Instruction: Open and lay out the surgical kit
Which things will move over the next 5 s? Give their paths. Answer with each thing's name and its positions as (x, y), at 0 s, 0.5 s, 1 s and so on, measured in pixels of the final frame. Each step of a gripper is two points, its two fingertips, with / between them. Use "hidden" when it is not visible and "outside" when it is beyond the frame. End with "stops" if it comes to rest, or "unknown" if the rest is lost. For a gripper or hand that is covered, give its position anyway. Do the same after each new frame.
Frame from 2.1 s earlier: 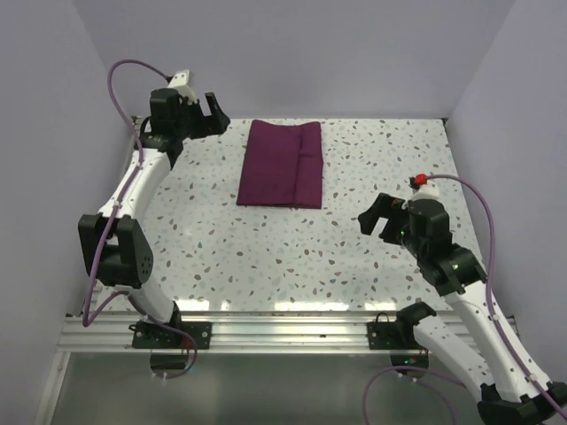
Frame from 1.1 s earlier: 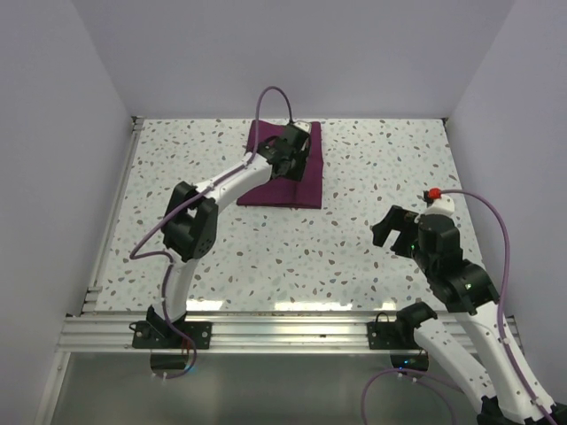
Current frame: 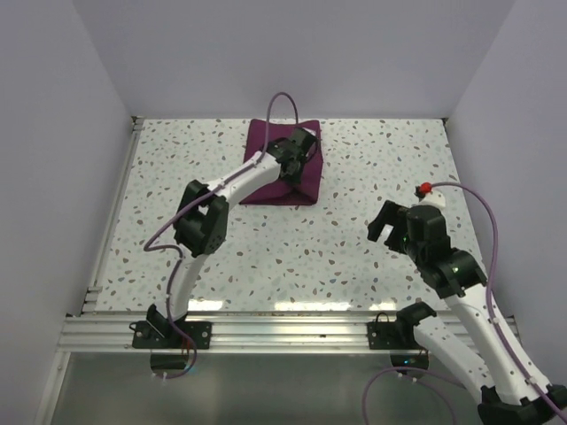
purple cloth wrap: (282, 163) (278, 165) (254, 164) (249, 164) (249, 165) (256, 166) (281, 170) stops
robot's left gripper: (289, 179)/(289, 179) (262, 156)/(262, 156) (167, 190)/(181, 181) (173, 210)/(194, 194) (175, 207)/(195, 193) (182, 199)/(184, 197) (187, 199)/(190, 197) (190, 202)/(215, 191) (189, 212)/(214, 202) (189, 218)/(215, 208) (190, 218)/(215, 208)
robot's right gripper: (370, 225)/(400, 234) (348, 202)/(377, 211) (303, 174)/(332, 177) (261, 176)/(285, 174) (272, 197)/(272, 197) (315, 175)/(315, 175) (366, 208)/(394, 212) (357, 173)/(385, 180) (361, 156)/(377, 162) (363, 162)/(375, 167) (368, 162)/(369, 163)

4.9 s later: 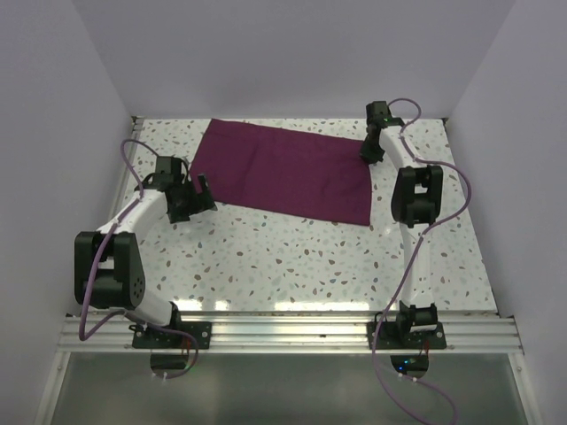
robot's left gripper: (190, 218)/(215, 208) (191, 218)/(215, 209) (189, 220)/(214, 211) (188, 222)/(214, 213) (188, 222)/(213, 213) (183, 201)/(211, 192) (181, 191)/(208, 180) (181, 219)/(208, 208) (185, 227)/(212, 217) stops
robot's right gripper: (368, 162)/(369, 163) (372, 164)/(376, 165) (368, 163)/(383, 168) (371, 163)/(375, 165) (373, 164)/(373, 164) (363, 160)/(363, 160) (327, 170)/(346, 174) (365, 145)/(379, 150) (364, 161)/(375, 165) (369, 160)/(371, 161) (370, 160)/(370, 160)

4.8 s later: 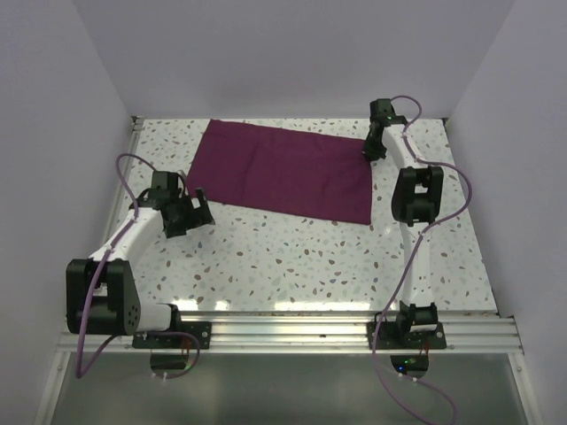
robot's right gripper: (370, 160)/(370, 160) (370, 161)/(372, 161) (370, 161)/(373, 162) (368, 159)/(376, 162) (369, 147)/(376, 150) (370, 158)/(377, 161) (374, 159)/(374, 159) (373, 157)/(374, 157) (360, 163)/(361, 163) (328, 190)/(345, 192) (339, 166)/(358, 167)

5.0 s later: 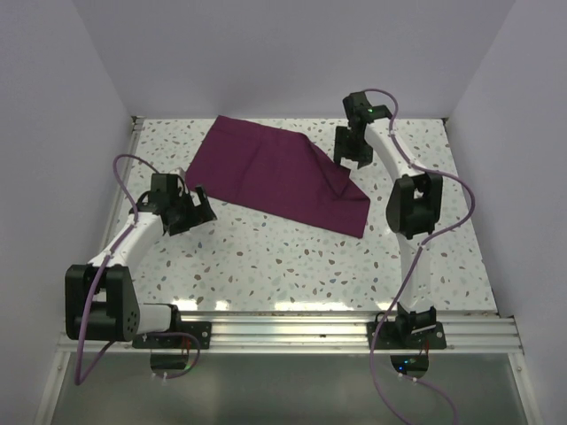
purple cloth wrap: (276, 175) (276, 175) (276, 175) (276, 175) (276, 175) (277, 175) (285, 175) stops
robot's right gripper: (339, 166)/(357, 167) (342, 180)/(348, 181) (347, 175)/(347, 175) (346, 162)/(368, 167) (328, 167)/(345, 174) (339, 169)/(339, 169) (365, 154)/(365, 154) (373, 157)/(398, 166) (321, 160)/(346, 166) (304, 174)/(322, 176) (305, 184)/(319, 184)

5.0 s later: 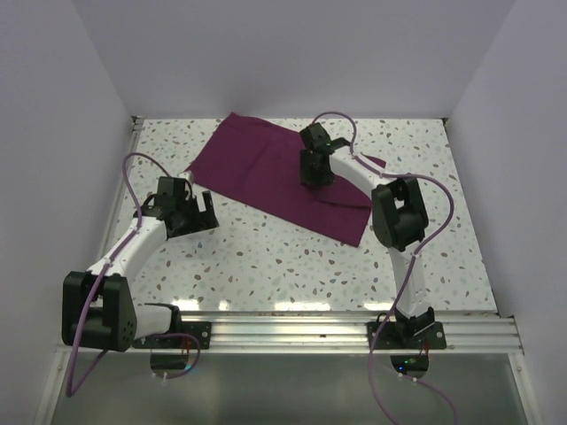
purple cloth wrap: (289, 175) (289, 175) (289, 175) (289, 175) (289, 175) (289, 175) (289, 175) (289, 175) (289, 175) (283, 185) (272, 207)
robot's left gripper: (190, 230)/(217, 224) (190, 230)/(217, 224) (190, 230)/(217, 224) (190, 230)/(217, 224) (191, 230)/(218, 224) (191, 231)/(219, 225) (191, 231)/(219, 225) (191, 231)/(219, 225) (189, 225)/(217, 219) (174, 190)/(204, 183) (176, 192)/(205, 181)
robot's right gripper: (306, 184)/(320, 184) (312, 185)/(320, 185) (317, 188)/(319, 188) (333, 170)/(333, 170) (365, 154)/(392, 157) (344, 185)/(371, 186) (332, 199)/(349, 200) (339, 200)/(342, 200) (340, 193)/(340, 193) (297, 227)/(297, 227) (323, 306)/(346, 295)

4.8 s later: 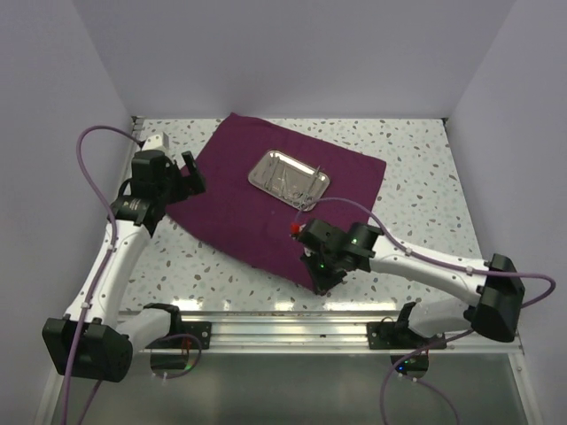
purple cloth wrap: (276, 197) (267, 219) (267, 220) (267, 220) (267, 219) (274, 213) (280, 210) stops
robot's left gripper: (173, 189)/(203, 180) (178, 193)/(206, 183) (177, 178)/(205, 168) (177, 176)/(201, 166) (183, 182)/(207, 172) (181, 188)/(205, 176) (175, 168)/(199, 156) (179, 151)/(201, 139) (188, 171)/(205, 163) (185, 188)/(202, 181) (186, 192)/(202, 184)
robot's right gripper: (316, 290)/(316, 290) (320, 294)/(350, 283) (339, 212)/(369, 220) (361, 175)/(384, 186) (365, 181)/(379, 187) (362, 161)/(362, 161) (348, 133)/(366, 148) (351, 120)/(374, 136) (293, 143)/(310, 146) (310, 164)/(316, 164) (306, 172)/(313, 172)

